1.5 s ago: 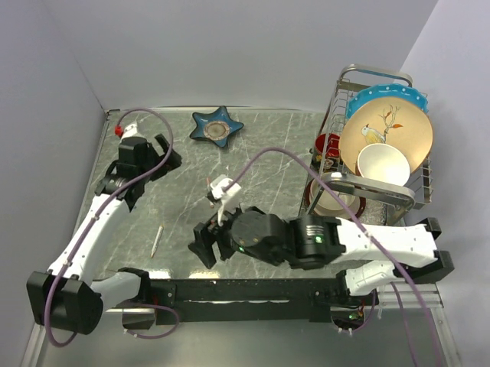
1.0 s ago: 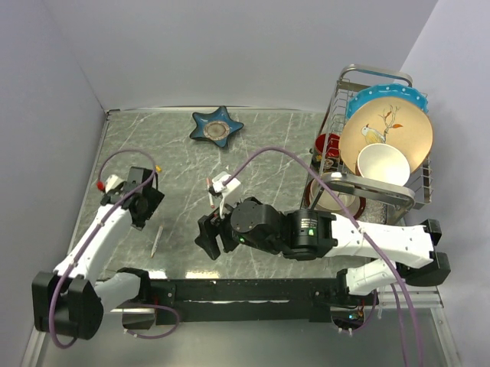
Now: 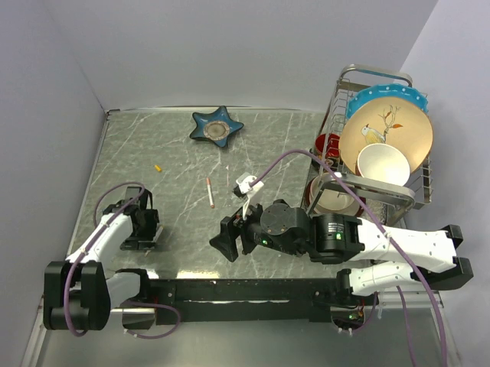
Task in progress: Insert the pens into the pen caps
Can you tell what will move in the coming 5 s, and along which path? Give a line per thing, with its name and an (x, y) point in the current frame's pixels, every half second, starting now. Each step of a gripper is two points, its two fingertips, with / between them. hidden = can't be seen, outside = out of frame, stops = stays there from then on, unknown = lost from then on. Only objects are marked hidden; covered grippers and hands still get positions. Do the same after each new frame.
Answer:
white pen with yellow tip: (155, 239) (153, 236) (151, 232) (159, 192) (178, 190) (180, 195) (182, 199) (188, 208) (189, 207) (199, 208) (221, 210)
robot's left gripper: (155, 245)/(156, 223) (153, 243)/(153, 233) (150, 232)/(151, 232) (159, 194)/(160, 194) (181, 195)/(181, 195) (185, 203)/(185, 203) (185, 204)/(187, 206) (186, 201)/(187, 201) (187, 202)/(188, 202) (171, 186)/(181, 177) (158, 152)/(158, 151)
robot's right gripper: (211, 240)/(228, 223) (210, 241)/(227, 224) (206, 245)/(223, 227) (183, 243)/(202, 227) (184, 231)/(204, 219) (183, 224)/(198, 215) (185, 216)/(188, 214) (190, 223)/(192, 222) (190, 224)/(192, 223) (202, 223)/(204, 222) (222, 228)/(223, 226)

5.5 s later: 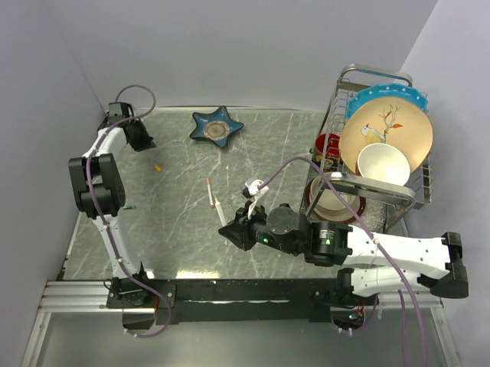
white pen with yellow tip: (221, 213) (223, 214) (226, 215) (230, 216) (229, 216) (239, 212) stops
yellow pen cap: (158, 167) (158, 167) (158, 168) (159, 174) (162, 174) (161, 174) (161, 174) (162, 174) stops
robot's left gripper: (154, 145)/(154, 145) (154, 156)/(154, 156) (155, 161)/(155, 161) (155, 173)/(155, 173) (153, 173)/(158, 171) (156, 173)/(166, 172) (156, 173)/(165, 173) (159, 173)/(166, 173) (160, 174)/(165, 174) stops
robot's right gripper: (221, 228)/(222, 227) (223, 230)/(224, 228) (226, 231)/(227, 229) (228, 231)/(230, 230) (228, 232)/(229, 231) (236, 229)/(238, 227) stops

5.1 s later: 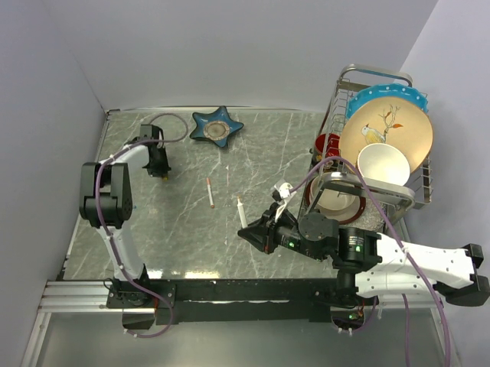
white pen with yellow tip: (242, 213) (228, 215) (210, 219) (202, 216) (200, 213) (199, 212) (198, 212) (195, 208) (192, 201) stops
yellow pen cap: (165, 177) (179, 184) (193, 176) (191, 179) (192, 184) (191, 187) (191, 191) (188, 191) (186, 187) stops
robot's left gripper: (166, 176)/(166, 176) (179, 186)/(179, 186) (193, 177)/(194, 177) (192, 179)/(192, 179) (193, 184)/(193, 184) (192, 188)/(192, 188) (192, 192)/(192, 192) (189, 195)/(189, 195) (185, 198)/(189, 200) (179, 190)/(188, 196) (180, 185)/(189, 192)
robot's right gripper: (239, 230)/(241, 228) (231, 233)/(232, 232) (212, 236)/(214, 234) (203, 232)/(205, 231) (200, 228)/(202, 227) (200, 228)/(202, 227) (199, 227)/(201, 226) (198, 225)/(200, 224) (194, 220)/(196, 219) (191, 218)/(193, 217) (190, 220)/(192, 219)

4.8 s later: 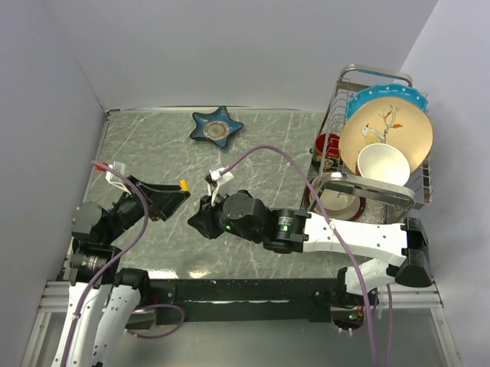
white pen with yellow tip: (189, 200) (189, 203) (190, 205) (189, 208) (186, 209) (188, 207) (187, 205) (188, 202) (189, 199) (194, 188) (202, 205)
yellow pen cap: (184, 185) (184, 188) (185, 190) (183, 193) (179, 196) (181, 195) (180, 193) (180, 191) (182, 187) (188, 177) (196, 191)
robot's left gripper: (179, 186)/(188, 191) (183, 184)/(190, 189) (186, 184)/(189, 186) (185, 195)/(185, 195) (181, 191)/(181, 191) (182, 192)/(182, 192) (181, 190)/(181, 190) (182, 187)/(182, 187) (184, 184)/(184, 184) (188, 174)/(188, 174) (196, 177)/(196, 177)
robot's right gripper: (190, 220)/(192, 219) (190, 222)/(192, 221) (191, 224)/(193, 223) (192, 228)/(194, 227) (192, 222)/(194, 220) (196, 220)/(198, 218) (194, 219)/(196, 217) (193, 213)/(195, 211) (196, 209)/(198, 207) (198, 202)/(200, 200) (195, 194)/(201, 189)

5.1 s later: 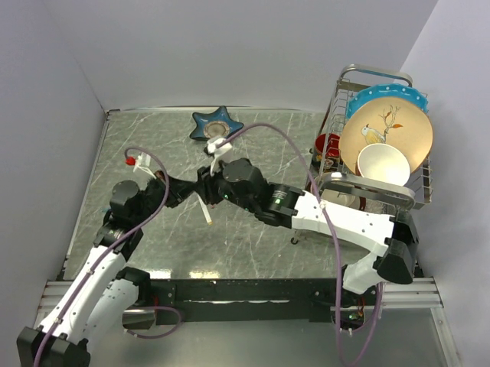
white pen with yellow tip: (204, 209) (198, 199) (195, 192) (193, 199) stops
yellow pen cap: (198, 194) (193, 185) (190, 180) (190, 187) stops
robot's left gripper: (198, 184)/(198, 183) (192, 178)/(192, 178) (189, 176)/(190, 176) (188, 185)/(190, 184) (181, 179)/(193, 174) (159, 167)/(182, 157) (137, 197)/(159, 180) (131, 196)/(153, 179) stops
robot's right gripper: (193, 186)/(201, 180) (201, 188)/(212, 181) (210, 193)/(222, 184) (216, 191)/(228, 183) (220, 189)/(233, 181) (210, 175)/(224, 167) (217, 156)/(230, 150) (230, 161)/(241, 156) (235, 167)/(244, 162) (244, 159)/(245, 159) (230, 156)/(230, 156)

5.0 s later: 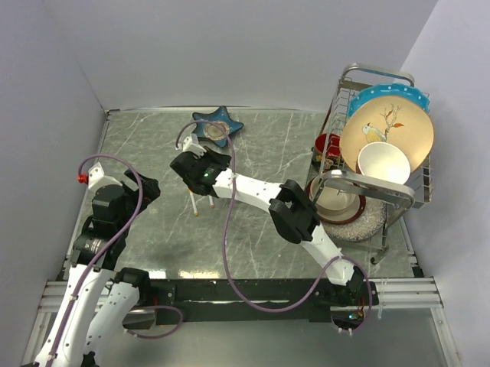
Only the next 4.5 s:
metal dish rack with dishes: (367, 161) (367, 161) (367, 161) (367, 160) (368, 159) (369, 158) (371, 158) (371, 158) (372, 157) (377, 156)
robot's right gripper: (230, 156)/(230, 156) (242, 149)/(242, 149) (242, 153)/(242, 153) (245, 160)/(245, 160) (248, 162)/(248, 162) (248, 166)/(248, 166) (253, 164)/(253, 164) (252, 157)/(252, 157) (251, 147)/(251, 147) (259, 151)/(259, 151)

